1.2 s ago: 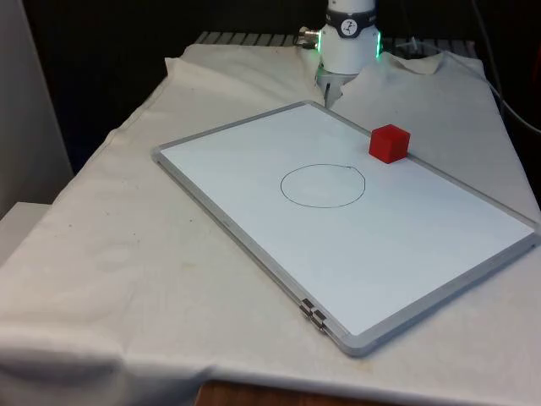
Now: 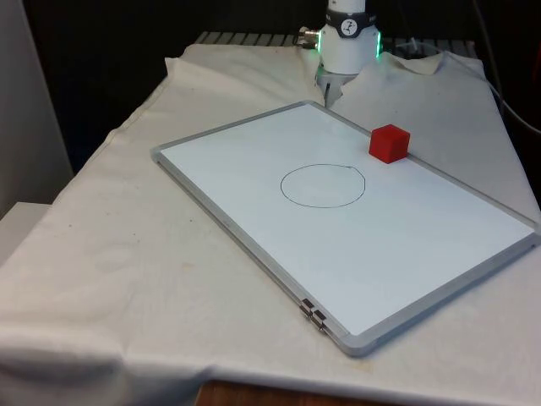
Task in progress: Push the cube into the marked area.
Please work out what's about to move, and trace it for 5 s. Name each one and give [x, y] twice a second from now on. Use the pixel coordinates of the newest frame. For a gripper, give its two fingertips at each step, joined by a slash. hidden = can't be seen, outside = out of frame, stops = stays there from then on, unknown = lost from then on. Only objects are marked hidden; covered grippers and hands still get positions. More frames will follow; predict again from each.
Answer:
black robot gripper: outside [389, 36]/[394, 36] [398, 51]/[403, 51] [414, 76]/[419, 76] [430, 101]/[435, 101] [427, 114]/[432, 114] [418, 124]/[423, 124] [405, 132]/[410, 132] [398, 135]/[402, 135] [399, 141]/[403, 141] [400, 150]/[404, 150]

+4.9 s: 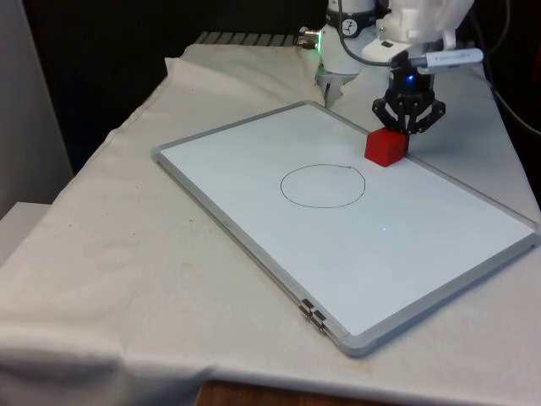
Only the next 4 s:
red cube: [385, 146] [374, 151] [368, 152] [356, 156] [351, 161] [344, 164] [334, 169] stops
black robot gripper: [402, 151]/[406, 151] [393, 149]/[397, 149] [381, 146]/[385, 146] [366, 146]/[371, 146] [364, 149]/[369, 149] [356, 155]/[361, 155] [348, 162]/[353, 163] [359, 153]/[364, 154] [377, 139]/[382, 140]

